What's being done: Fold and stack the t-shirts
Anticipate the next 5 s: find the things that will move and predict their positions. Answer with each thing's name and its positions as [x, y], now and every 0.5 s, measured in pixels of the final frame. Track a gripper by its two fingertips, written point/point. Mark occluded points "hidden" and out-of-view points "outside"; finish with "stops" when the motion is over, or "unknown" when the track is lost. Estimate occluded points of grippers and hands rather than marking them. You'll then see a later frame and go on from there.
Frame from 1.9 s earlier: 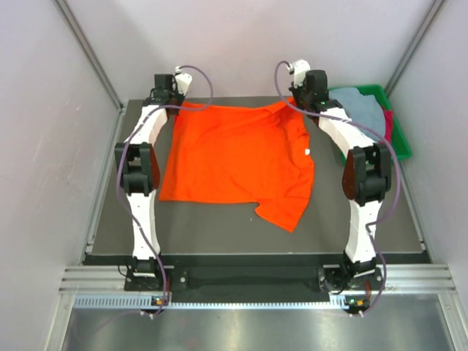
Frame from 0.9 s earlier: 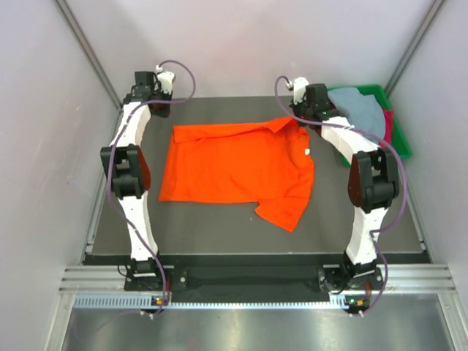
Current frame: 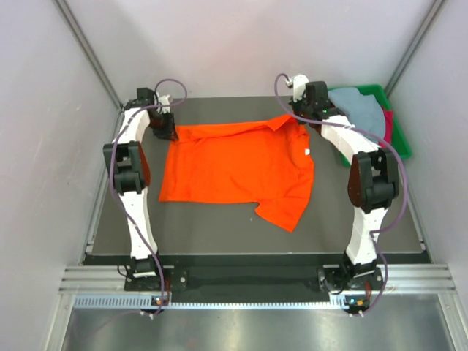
robot's left gripper: [175, 140]/[178, 140] [175, 143]/[179, 142] [176, 141]/[176, 141] [171, 125]/[171, 125] [167, 128]/[167, 128] [170, 140]/[170, 140] [169, 144]/[169, 144] [166, 146]/[166, 146] [166, 149]/[166, 149] [158, 140]/[165, 139] [177, 138]/[183, 138]
robot's right gripper: [297, 115]/[297, 114] [297, 115]/[298, 114] [297, 113]/[297, 112] [297, 114]/[298, 114] [300, 123]/[300, 123] [300, 133]/[301, 132] [298, 144]/[298, 144] [298, 146]/[298, 145] [297, 150]/[299, 149] [289, 143]/[304, 134] [262, 146]/[271, 137]

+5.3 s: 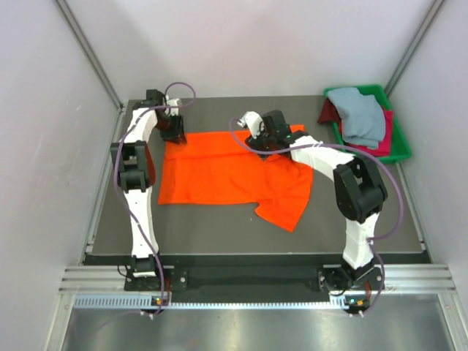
robot's left gripper: [180, 143]/[186, 143] [180, 142]/[186, 141] [180, 142]/[186, 141] [180, 142]/[186, 142] [180, 142]/[186, 141] [181, 142]/[186, 141] [181, 142]/[186, 141] [178, 148]/[189, 148] [172, 183]/[181, 191] [166, 189]/[174, 198] [166, 196]/[174, 204]
robot's right gripper: [257, 152]/[265, 143] [260, 160]/[266, 153] [269, 156]/[273, 151] [268, 160]/[272, 154] [268, 160]/[269, 159] [266, 160]/[266, 160] [259, 160]/[261, 158] [266, 168]/[277, 154] [280, 196]/[285, 179] [283, 225]/[282, 209] [294, 238]/[292, 225]

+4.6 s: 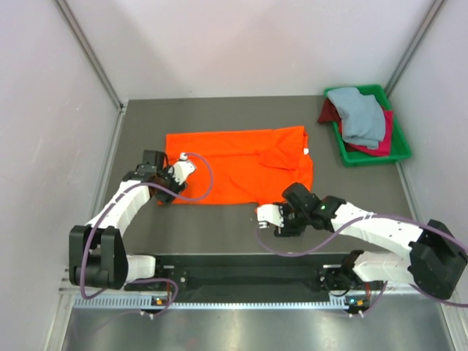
orange t-shirt: [241, 171] [241, 171] [241, 171] [241, 171] [241, 171] [241, 170] [240, 169] [239, 166] [238, 160] [237, 157] [237, 155]
robot's left gripper: [166, 192]/[174, 200] [167, 195]/[175, 203] [165, 198]/[175, 204] [165, 200]/[172, 201] [157, 200]/[165, 201] [161, 202]/[166, 202] [160, 204]/[165, 204] [161, 194]/[161, 194] [157, 171]/[157, 171] [158, 165]/[158, 165] [163, 159]/[163, 159]
robot's right gripper: [287, 230]/[285, 215] [293, 236]/[291, 225] [290, 227]/[290, 226] [289, 222]/[289, 221] [290, 220]/[290, 220] [289, 217]/[289, 216] [289, 216]/[289, 215] [292, 190]/[292, 189] [296, 172]/[296, 172] [293, 150]/[293, 149] [293, 134]/[293, 133]

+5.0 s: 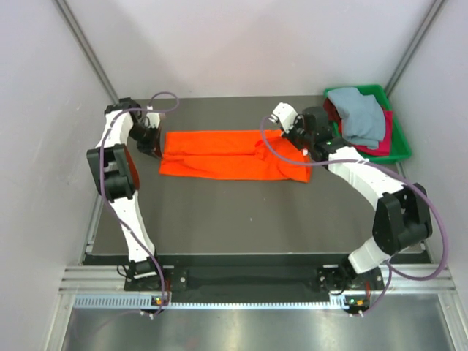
robot's left gripper: [163, 159]/[163, 159] [170, 155]/[170, 155] [161, 151]/[173, 151] [177, 158]/[183, 157] [178, 162]/[184, 161] [181, 175]/[189, 175] [184, 189]/[192, 191] [164, 155]/[177, 158] [156, 140]/[168, 141] [163, 142]/[167, 142] [170, 154]/[170, 154]
robot's right gripper: [293, 134]/[293, 133] [286, 129]/[286, 128] [284, 124]/[295, 114] [273, 149]/[284, 141] [276, 156]/[287, 152] [277, 141]/[288, 139] [274, 125]/[286, 123] [286, 125]/[300, 126] [289, 160]/[302, 164] [296, 156]/[307, 160] [300, 143]/[301, 143]

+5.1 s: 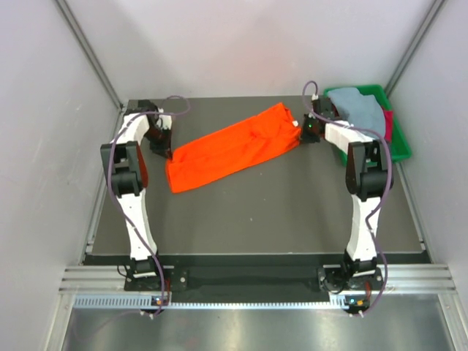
orange t-shirt: [235, 148] [243, 155] [247, 163] stops
robot's left gripper: [172, 159]/[172, 159] [197, 182]/[197, 182] [207, 206]/[207, 206] [198, 193]/[208, 197] [210, 182]/[218, 185] [227, 166]/[233, 169] [228, 170]/[235, 171] [218, 157]/[226, 158] [220, 162]/[225, 162] [223, 172]/[224, 172] [218, 166]/[218, 166]
robot's right gripper: [300, 140]/[301, 140] [298, 120]/[299, 120] [290, 114]/[291, 114] [282, 116]/[297, 117] [279, 97]/[295, 98] [265, 123]/[278, 124] [266, 128]/[280, 129] stops

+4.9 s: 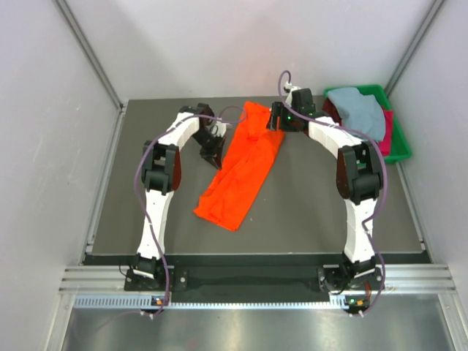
robot's left gripper: [221, 169]/[221, 169] [214, 163]/[214, 163] [208, 153]/[216, 155] [217, 174]/[223, 176] [217, 184]/[223, 185] [225, 192]/[232, 194] [232, 197]/[238, 199] [244, 200]/[249, 203] [246, 196]/[257, 205] [211, 173]/[224, 178] [212, 196]/[221, 197]
robot's right gripper: [268, 127]/[283, 128] [268, 129]/[283, 129] [267, 125]/[281, 127] [268, 129]/[281, 132] [271, 131]/[283, 135] [268, 122]/[280, 125] [281, 124]/[281, 125] [279, 118]/[279, 118] [272, 112]/[286, 115] [290, 133]/[304, 137] [273, 189]/[284, 191]

